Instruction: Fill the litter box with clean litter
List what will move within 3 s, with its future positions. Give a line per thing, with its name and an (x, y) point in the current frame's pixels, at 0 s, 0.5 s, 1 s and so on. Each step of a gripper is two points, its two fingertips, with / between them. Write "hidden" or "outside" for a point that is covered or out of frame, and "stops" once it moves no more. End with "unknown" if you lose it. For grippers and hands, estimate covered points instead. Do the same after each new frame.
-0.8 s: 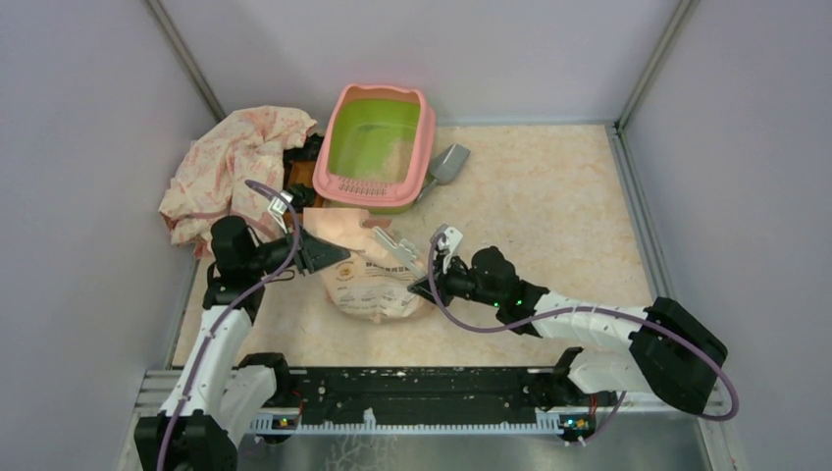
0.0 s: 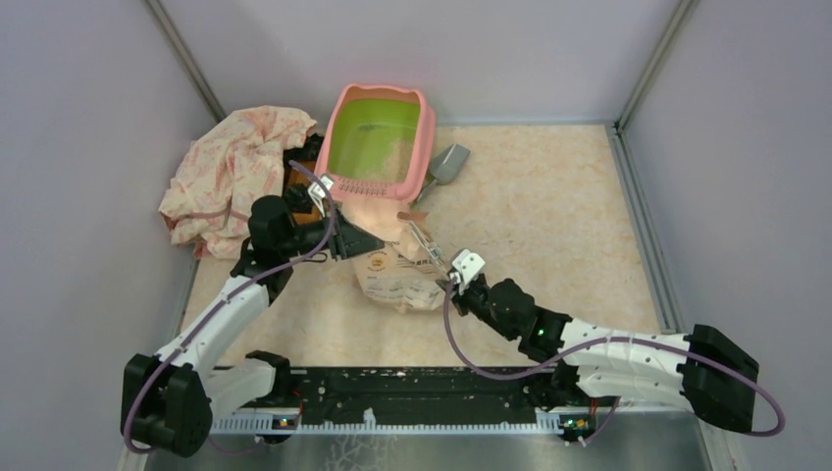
peach cat litter bag: (395, 256) (406, 237) (425, 209) (427, 201) (429, 194) (428, 191) (426, 187)
robot's left gripper: (383, 242)/(383, 242) (393, 226)/(393, 226) (418, 197)/(418, 197) (409, 184)/(410, 184) (392, 182)/(397, 182) (339, 167)/(355, 166) (319, 209)/(345, 205)
robot's right gripper: (438, 276)/(440, 275) (453, 255)/(454, 254) (469, 221)/(471, 220) (464, 197)/(472, 194) (460, 184)/(476, 178) (471, 189)/(495, 184) (495, 204)/(533, 202)

